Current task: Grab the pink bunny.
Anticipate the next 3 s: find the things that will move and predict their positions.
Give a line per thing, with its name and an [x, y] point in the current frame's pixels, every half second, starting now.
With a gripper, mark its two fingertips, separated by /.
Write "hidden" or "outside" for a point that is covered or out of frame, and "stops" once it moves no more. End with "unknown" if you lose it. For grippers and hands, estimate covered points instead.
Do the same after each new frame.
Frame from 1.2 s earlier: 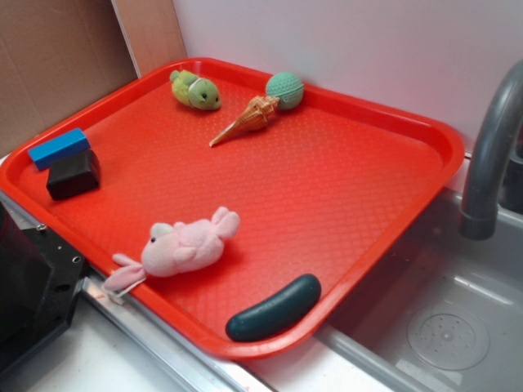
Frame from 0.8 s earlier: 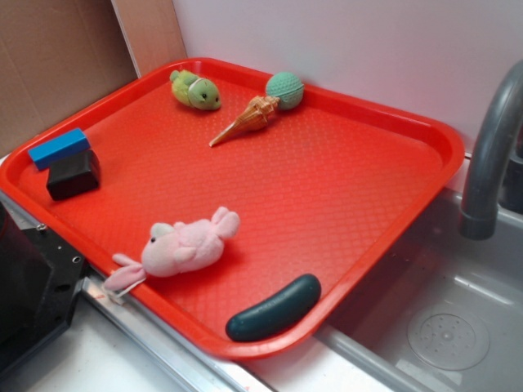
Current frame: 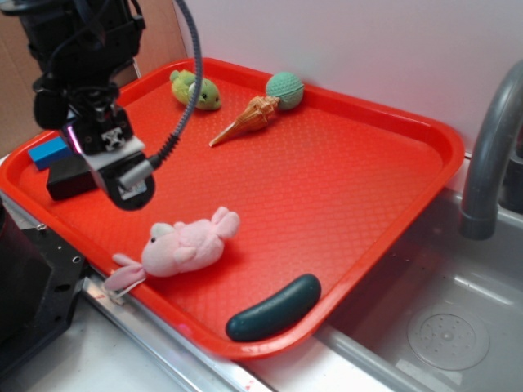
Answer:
pink plush bunny: [176, 250] [176, 250] [176, 253] [152, 251] [149, 181] [154, 96] [157, 45]
robot's right gripper: [110, 163]/[144, 198] [114, 163]/[148, 198] [184, 236]/[206, 287] [186, 268]/[199, 304] [123, 141]/[141, 167] [142, 72]/[168, 92] [170, 34]/[202, 45]

